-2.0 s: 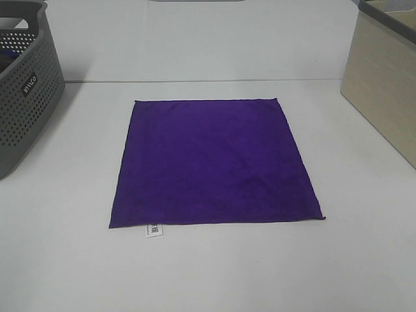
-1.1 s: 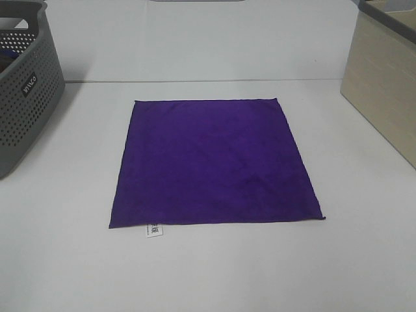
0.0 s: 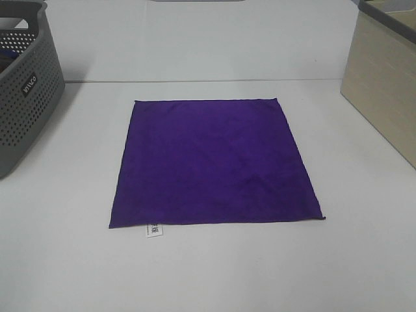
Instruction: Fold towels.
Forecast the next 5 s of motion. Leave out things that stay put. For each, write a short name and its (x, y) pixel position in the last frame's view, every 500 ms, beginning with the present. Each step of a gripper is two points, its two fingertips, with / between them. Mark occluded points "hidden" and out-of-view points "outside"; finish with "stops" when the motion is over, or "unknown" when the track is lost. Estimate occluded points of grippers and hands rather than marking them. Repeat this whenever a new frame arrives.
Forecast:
left gripper: outside outside outside outside (76, 207)/(14, 212) (101, 215)/(43, 220) (131, 198)/(80, 212) (136, 196)/(87, 210) (137, 197)/(88, 210) (138, 199)/(90, 211) (150, 201)/(127, 206)
right gripper: outside outside outside outside (334, 160)/(382, 171) (326, 202)/(373, 213) (314, 199)/(355, 210) (306, 191)/(344, 204) (298, 185)/(334, 200) (290, 180)/(324, 199) (281, 192)/(298, 200)

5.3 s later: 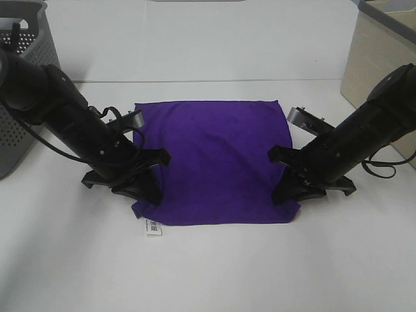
purple towel: (214, 164) (214, 157) (214, 146) (212, 117) (211, 108) (211, 112) (211, 116) (212, 116) (212, 116) (217, 116) (201, 112)
left gripper: (159, 203)/(154, 202) (159, 185)/(154, 185) (159, 161)/(155, 161) (162, 102)/(158, 102) (167, 82)/(164, 83) (166, 94)/(162, 95) (164, 106)/(160, 107) (133, 104)/(101, 104) (140, 119)/(114, 130) (165, 123)/(158, 126) (147, 92)/(142, 95)
right gripper: (274, 201)/(279, 201) (276, 186)/(281, 186) (276, 162)/(281, 161) (265, 93)/(270, 93) (263, 85)/(267, 85) (260, 92)/(265, 92) (257, 99)/(263, 99) (264, 88)/(302, 88) (277, 70)/(319, 73) (285, 80)/(327, 80) (289, 78)/(331, 79)

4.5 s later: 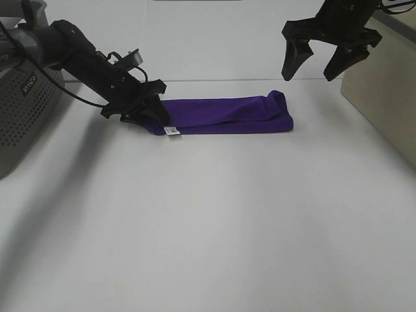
purple towel: (217, 116) (201, 112) (209, 111) (223, 117) (226, 118) (226, 118) (235, 119) (246, 121) (253, 122) stops
left gripper: (167, 123)/(161, 126) (150, 91)/(145, 93) (196, 80)/(187, 81) (247, 84)/(221, 82) (206, 66)/(176, 61) (131, 32)/(98, 31) (114, 25)/(82, 25) (113, 24)/(81, 25) stops
right gripper: (286, 81)/(328, 81) (289, 76)/(332, 77) (294, 45)/(339, 47) (298, 15)/(345, 20) (299, 10)/(345, 14) (237, 23)/(271, 34) (227, 59)/(253, 65) (233, 100)/(252, 97) (234, 123)/(250, 115) (229, 118)/(247, 111) (237, 120)/(254, 112)

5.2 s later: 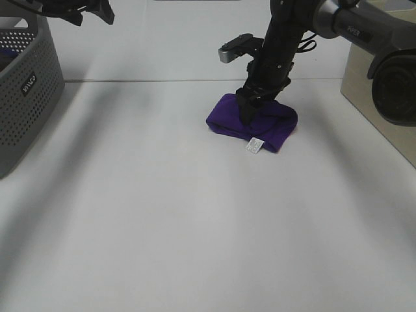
purple towel: (253, 122) (256, 121) (259, 122) (259, 122) (259, 122) (259, 122) (258, 123) (259, 123) (263, 124) stops
right gripper: (245, 123)/(261, 114) (260, 113)/(288, 100) (278, 110)/(309, 102) (281, 103)/(315, 92) (226, 81)/(252, 72) (263, 122)/(284, 114) (286, 125)/(313, 120) (276, 121)/(302, 116) (274, 83)/(302, 79) (272, 58)/(302, 55) outside

